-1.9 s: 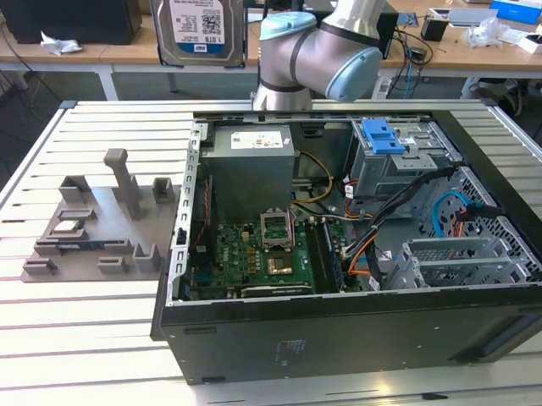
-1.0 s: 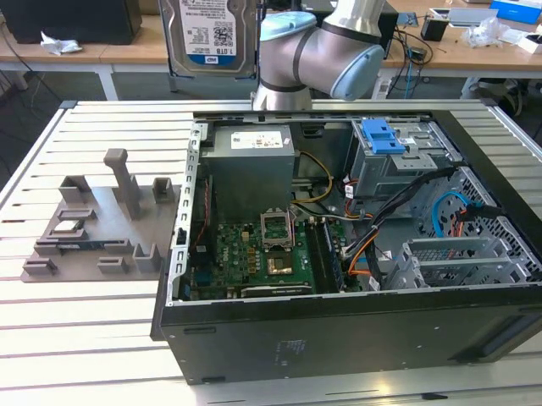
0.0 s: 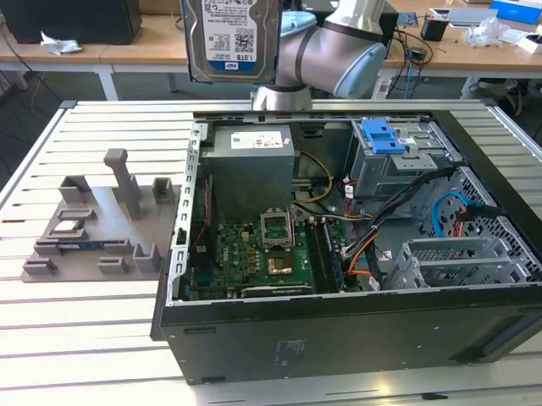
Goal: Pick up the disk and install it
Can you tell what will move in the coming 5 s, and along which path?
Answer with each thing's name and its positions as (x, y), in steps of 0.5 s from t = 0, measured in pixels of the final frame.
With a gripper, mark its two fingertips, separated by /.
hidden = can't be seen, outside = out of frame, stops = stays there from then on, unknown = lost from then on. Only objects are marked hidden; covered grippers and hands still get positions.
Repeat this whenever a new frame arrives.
hard disk in blue caddy: (231, 19) (238, 20) (252, 21) (269, 23) (279, 24) (289, 25) (298, 26) (308, 27) (317, 28) (324, 29) (331, 30)
gripper: outside outside outside outside outside outside outside/(277, 1) outside/(288, 3) outside/(298, 4) outside/(305, 6) outside/(313, 8)

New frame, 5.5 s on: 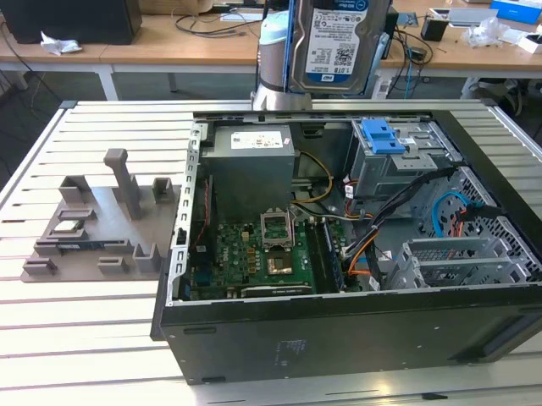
hard disk in blue caddy: (337, 31) (342, 32) (348, 34) (353, 35) (359, 36) (364, 37) (370, 39) (376, 41) (380, 42) (383, 44) (387, 46)
gripper: (317, 0)/(320, 9) (322, 1)/(325, 11) (327, 3)/(330, 12) (332, 4)/(336, 13) (337, 5)/(341, 15) (345, 8)/(349, 18) (350, 10)/(354, 19) (356, 12)/(360, 21) (360, 13)/(365, 23) (364, 15)/(369, 24) (367, 19)/(372, 29)

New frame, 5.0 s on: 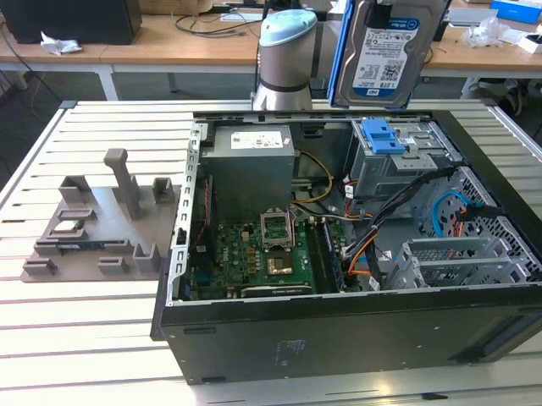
hard disk in blue caddy: (387, 46) (388, 47) (389, 49) (390, 51) (390, 52) (391, 53) (391, 54) (391, 55) (391, 56) (392, 58) (394, 63)
gripper: (367, 19)/(372, 29) (368, 22)/(373, 32) (368, 23)/(373, 33) (368, 24)/(373, 34) (368, 26)/(373, 36) (369, 27)/(374, 37) (368, 28)/(374, 38) (368, 29)/(374, 39) (369, 30)/(374, 40) (369, 32)/(374, 42) (371, 37)/(377, 47)

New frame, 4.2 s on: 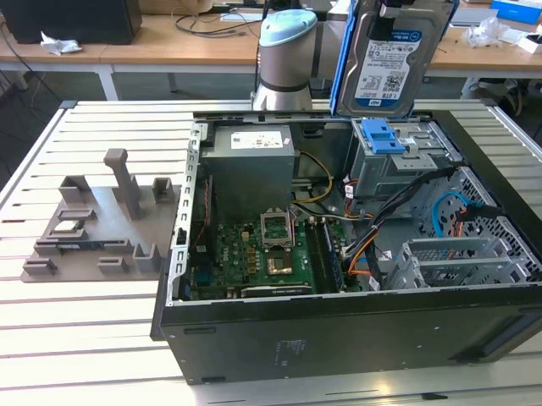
hard disk in blue caddy: (391, 56) (393, 60) (395, 64) (396, 68) (396, 69) (397, 71) (398, 72) (398, 73) stops
gripper: (369, 30)/(374, 40) (370, 34)/(375, 45) (372, 38)/(377, 49) (372, 41)/(378, 52) (373, 42)/(378, 53) (373, 43)/(378, 54) (373, 45)/(379, 56) (374, 46)/(379, 57) (374, 47)/(379, 59) stops

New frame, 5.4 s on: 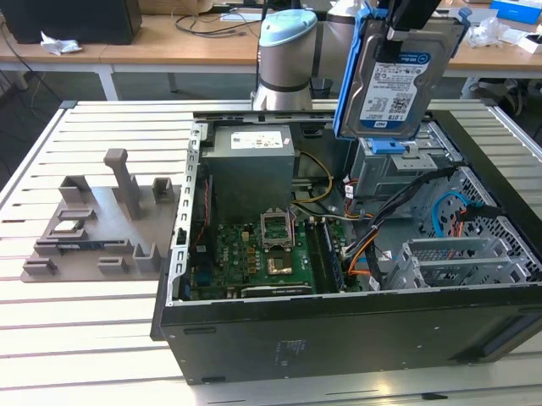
hard disk in blue caddy: (400, 79) (401, 81) (401, 83) (403, 87) (405, 90) (406, 94) (408, 98) (409, 100) (409, 103) (410, 106) (411, 107)
gripper: (374, 51)/(380, 63) (375, 53)/(380, 64) (376, 55)/(382, 67) (377, 58)/(383, 70) (378, 61)/(384, 73) (381, 65)/(387, 78) (383, 69)/(389, 82) (384, 72)/(391, 86) (385, 74)/(392, 88) stops

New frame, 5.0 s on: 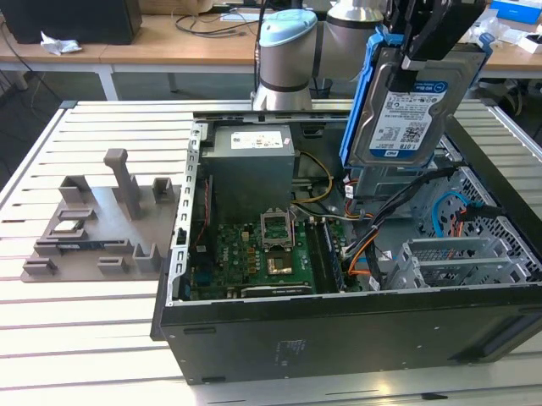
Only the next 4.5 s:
hard disk in blue caddy: (411, 107) (412, 110) (413, 111) (414, 113) (415, 115) (415, 117) (416, 119) (417, 121) stops
gripper: (386, 77)/(393, 91) (387, 79)/(394, 93) (388, 81)/(394, 96) (388, 83)/(395, 98) (389, 85)/(396, 100) (389, 87)/(396, 102) (390, 89)/(397, 104) (391, 91)/(398, 106) stops

